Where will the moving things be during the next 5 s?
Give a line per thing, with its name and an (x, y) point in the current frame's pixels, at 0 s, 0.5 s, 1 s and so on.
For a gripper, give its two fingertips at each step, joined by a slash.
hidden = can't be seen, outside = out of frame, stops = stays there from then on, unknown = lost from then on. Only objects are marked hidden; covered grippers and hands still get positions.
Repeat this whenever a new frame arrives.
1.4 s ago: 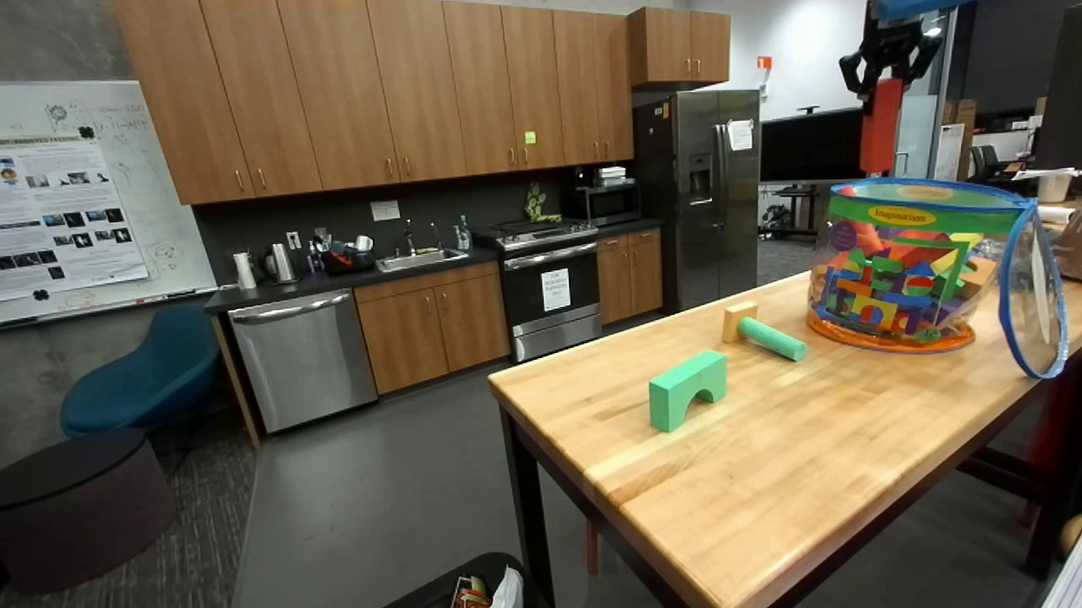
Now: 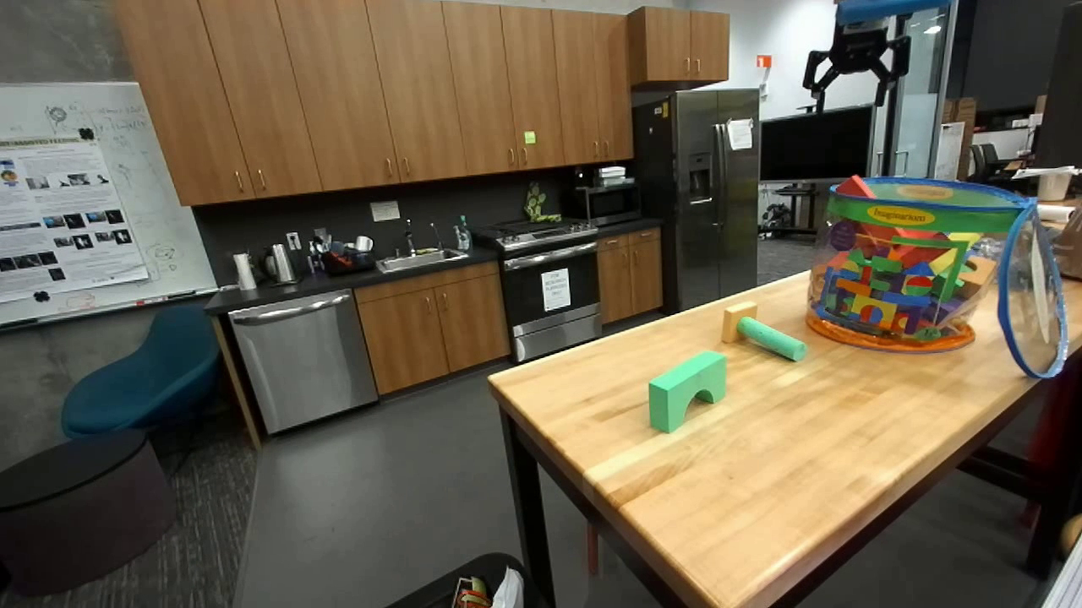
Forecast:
green arch block: (688, 390) (688, 390) (688, 390) (688, 390) (688, 390) (688, 390) (688, 390) (693, 388) (711, 348) (729, 308) (766, 250)
gripper: (877, 107)/(822, 115) (831, 122)/(779, 126) (790, 183)/(739, 185) (765, 248)/(709, 245) (754, 308)/(697, 299) (744, 344)/(689, 329) (726, 379)/(674, 360) (708, 396)/(675, 384) (702, 372)/(679, 364) (738, 311)/(712, 308) (798, 237)/(772, 240)

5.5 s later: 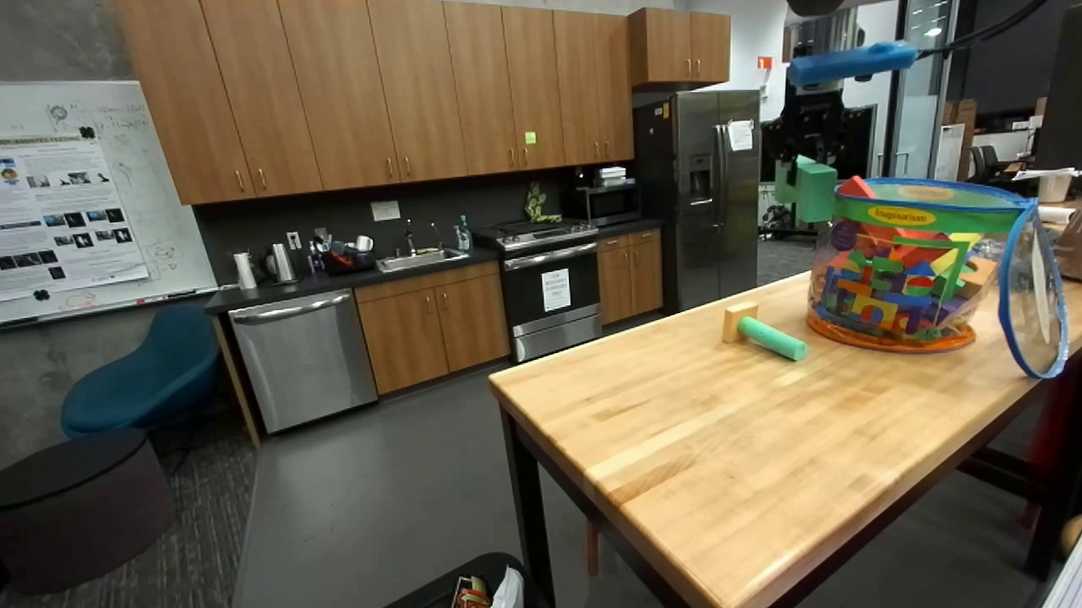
green arch block: (806, 187) (841, 155) (874, 141) (890, 154) (894, 176) (899, 197) stops
gripper: (818, 183)/(793, 186) (853, 149)/(828, 151) (890, 135)/(865, 138) (908, 147)/(884, 149) (904, 169)/(881, 170) (911, 160)/(870, 161) (903, 150)/(852, 151) (897, 153)/(851, 154) (902, 152)/(859, 154) (820, 175)/(780, 179) (744, 214)/(703, 220)

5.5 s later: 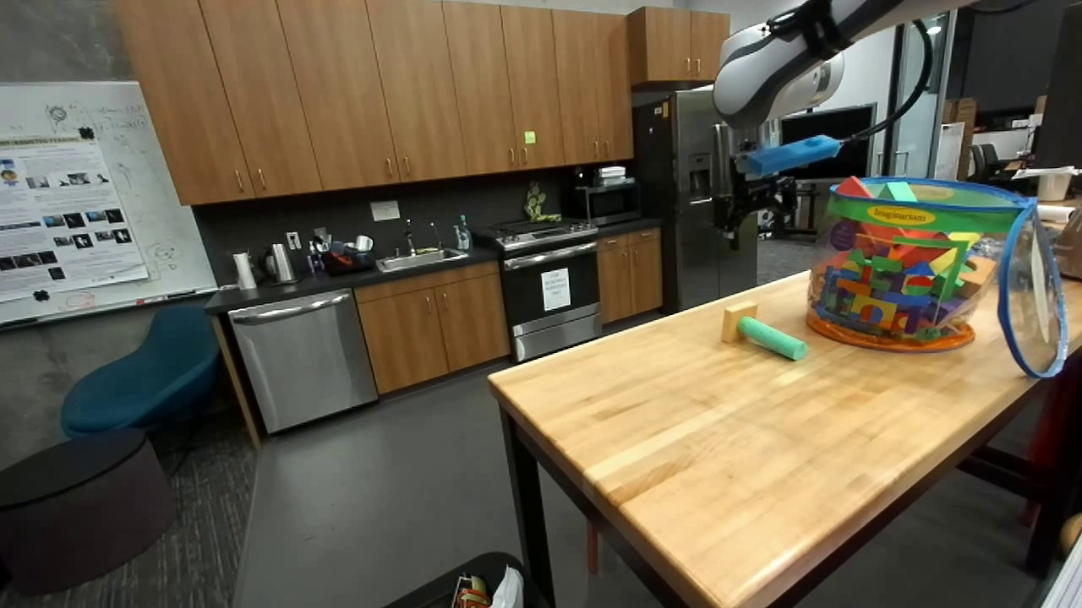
green cylinder block: (773, 338) (773, 338) (773, 338) (773, 338) (773, 338) (773, 338) (773, 338) (773, 338) (763, 330) (750, 301) (754, 258)
light orange block: (739, 321) (739, 321) (739, 321) (739, 321) (739, 321) (739, 321) (739, 321) (739, 321) (732, 312) (722, 282) (724, 237)
gripper: (778, 238)/(737, 251) (813, 258)/(771, 272) (822, 282)/(782, 296) (816, 302)/(777, 317) (806, 311)/(768, 326) (802, 319)/(765, 333) (805, 325)/(766, 339) (804, 336)/(773, 347) (788, 339)/(774, 344) (771, 307)/(758, 311) (776, 268)/(761, 270)

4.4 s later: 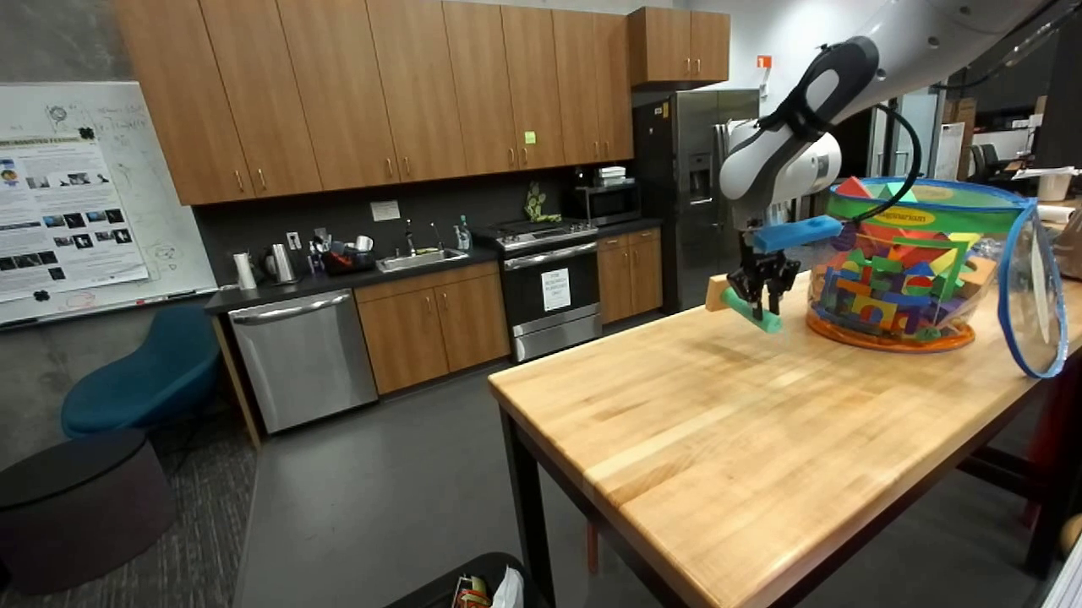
green cylinder block: (751, 309) (750, 267) (771, 220) (819, 197) (868, 174) (915, 153) (942, 169) hidden hidden hidden hidden
light orange block: (722, 291) (721, 247) (737, 199) (792, 176) (847, 153) (900, 133) (935, 157) (959, 203) stops
gripper: (773, 315)/(759, 319) (772, 276)/(757, 278) (795, 228)/(779, 230) (826, 181)/(808, 183) (875, 154)/(855, 154) (928, 162)/(907, 162) (955, 178)/(933, 177) (960, 177)/(920, 177) (939, 158)/(877, 159) (886, 155)/(829, 156) (842, 161)/(787, 163)

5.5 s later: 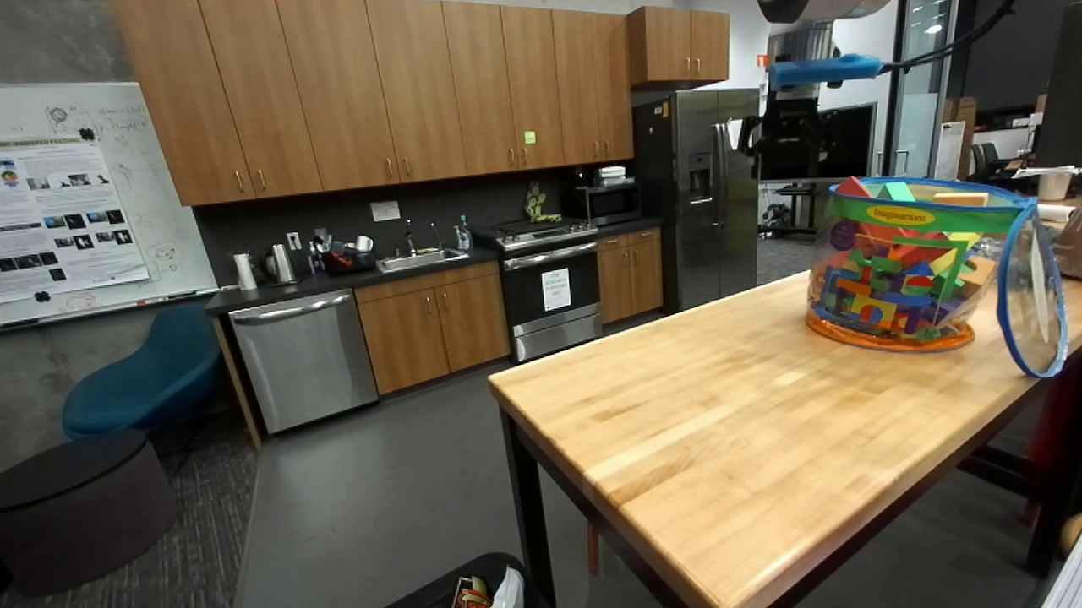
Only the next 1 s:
gripper: (809, 178)/(756, 181) (791, 210)/(739, 215) (784, 237)/(732, 242)

